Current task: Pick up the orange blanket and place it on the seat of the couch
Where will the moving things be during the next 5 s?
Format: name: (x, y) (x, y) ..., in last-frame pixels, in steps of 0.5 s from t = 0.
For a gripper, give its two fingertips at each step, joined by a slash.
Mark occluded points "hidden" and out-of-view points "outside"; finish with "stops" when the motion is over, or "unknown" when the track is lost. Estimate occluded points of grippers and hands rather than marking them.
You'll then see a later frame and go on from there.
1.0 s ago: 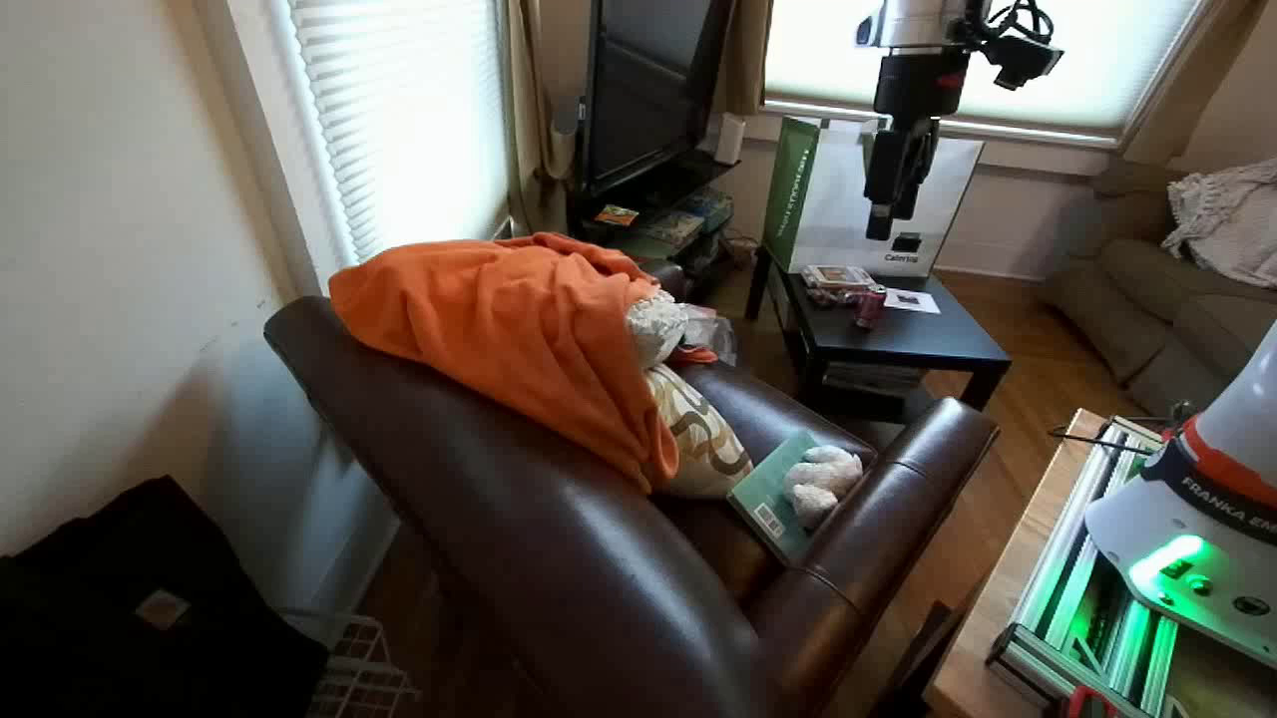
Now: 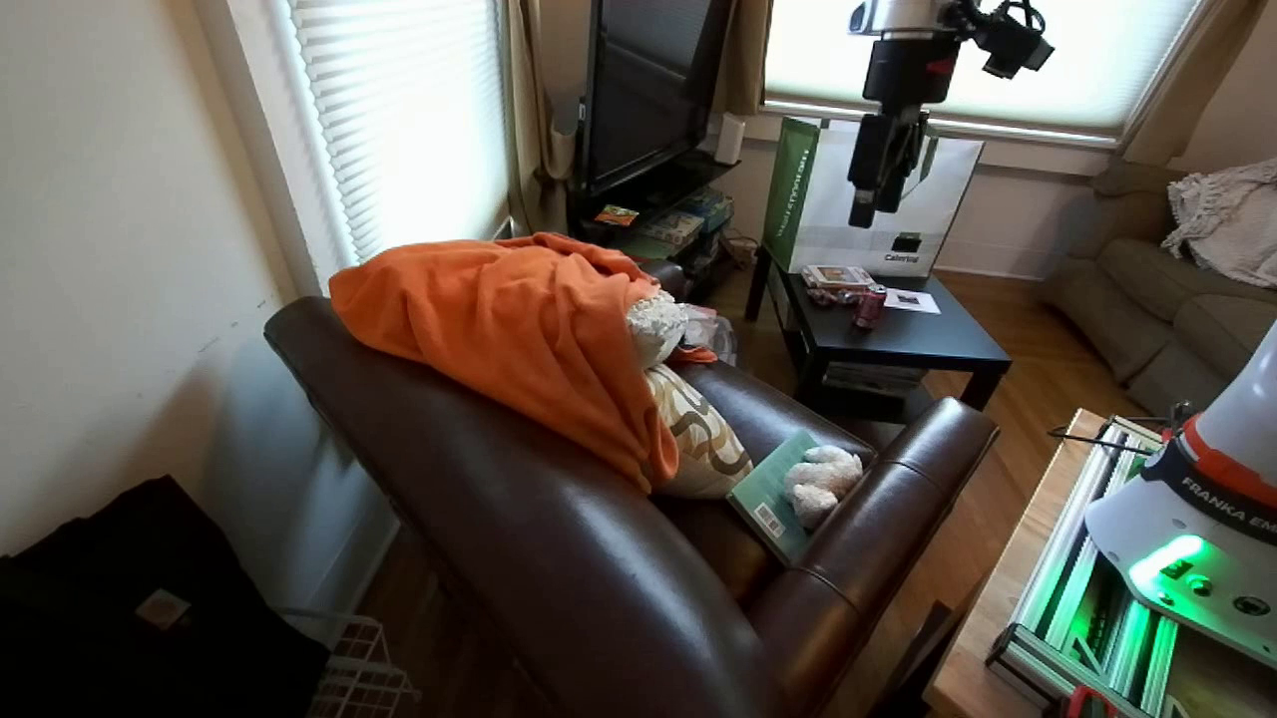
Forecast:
orange blanket: (523, 335) (523, 335) (523, 335) (523, 335) (523, 335) (523, 335) (523, 335) (520, 327) (516, 318) (512, 309) (501, 300)
gripper: (887, 213)/(863, 229) (743, 144)/(700, 126) (650, 163)/(595, 137) (612, 221)/(556, 202) (605, 263)/(550, 252) (600, 269)/(547, 258) (574, 283)/(548, 277) (555, 267)/(551, 266) (545, 232)/(541, 231) (490, 159)/(485, 160) (493, 139)/(488, 139)

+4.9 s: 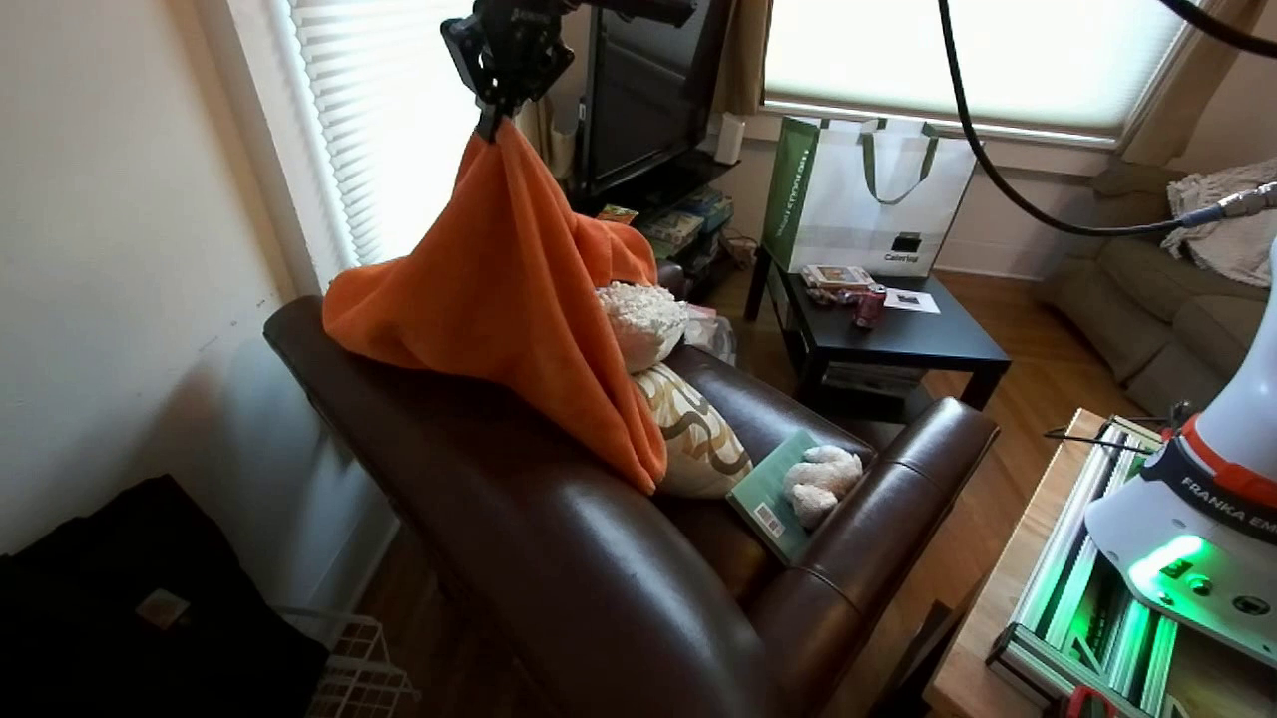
orange blanket: (507, 301) (464, 294) (429, 311) (448, 319) (503, 319) (594, 341) (741, 348) (788, 354) (806, 365) (821, 377) (836, 389)
gripper: (494, 137)/(489, 137) (362, 134)/(355, 134) (309, 22)/(300, 22) (518, 46)/(511, 45) (561, 61)/(555, 60) (733, 162)/(728, 163) (921, 202)/(915, 203) (962, 207)/(956, 209) (1083, 278)/(1076, 280) (1072, 263)/(1065, 265) (904, 205)/(898, 205)

